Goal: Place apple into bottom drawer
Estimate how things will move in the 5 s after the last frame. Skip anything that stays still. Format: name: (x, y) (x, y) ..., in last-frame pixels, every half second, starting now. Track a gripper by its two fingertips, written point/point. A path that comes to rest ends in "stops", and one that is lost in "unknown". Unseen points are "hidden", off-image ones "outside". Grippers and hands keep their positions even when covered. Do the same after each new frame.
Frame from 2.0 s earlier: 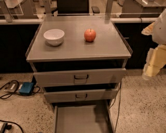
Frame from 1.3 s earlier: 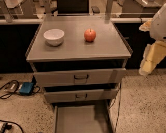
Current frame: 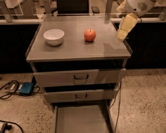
gripper with yellow fingers: (119, 41)/(117, 10) (111, 35)/(111, 8) (104, 36)/(107, 12) (100, 38)/(105, 18) (97, 39)/(105, 20) (93, 40)/(105, 22) (90, 43)/(102, 27) (88, 43)/(99, 27) (85, 38)/(95, 24) (85, 39)/(94, 26) (85, 39)/(92, 29)

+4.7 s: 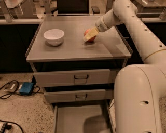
red apple: (90, 35) (91, 34) (91, 34) (91, 34) (95, 33) (104, 32) (119, 36) (130, 45) (128, 58) (123, 69) (116, 83)
gripper with yellow fingers: (85, 40)/(94, 26) (86, 38)/(91, 30) (86, 37)/(89, 31) (86, 37)/(89, 31) (90, 36)/(94, 30) (99, 35)/(103, 28) (113, 39)/(118, 31) (123, 48)/(128, 38) (120, 61)/(127, 51) (116, 72)/(122, 63) (110, 86)/(115, 77)

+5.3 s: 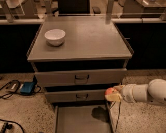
red apple: (111, 94) (106, 101) (101, 109) (99, 110) (95, 113) (92, 115) (91, 117) (89, 119) (88, 120) stops
gripper with yellow fingers: (106, 97)/(110, 89) (101, 104)/(105, 96) (95, 111)/(100, 104) (94, 112)/(98, 105) (90, 115)/(94, 109) (87, 118)/(91, 111) (86, 119)/(90, 112) (85, 121)/(89, 115) (84, 122)/(88, 116) stops

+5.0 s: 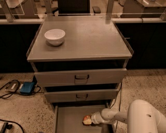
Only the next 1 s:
red apple: (87, 121) (88, 122) (91, 128)
gripper with yellow fingers: (83, 122)/(87, 117) (83, 123)/(88, 117) (81, 126)/(91, 116)

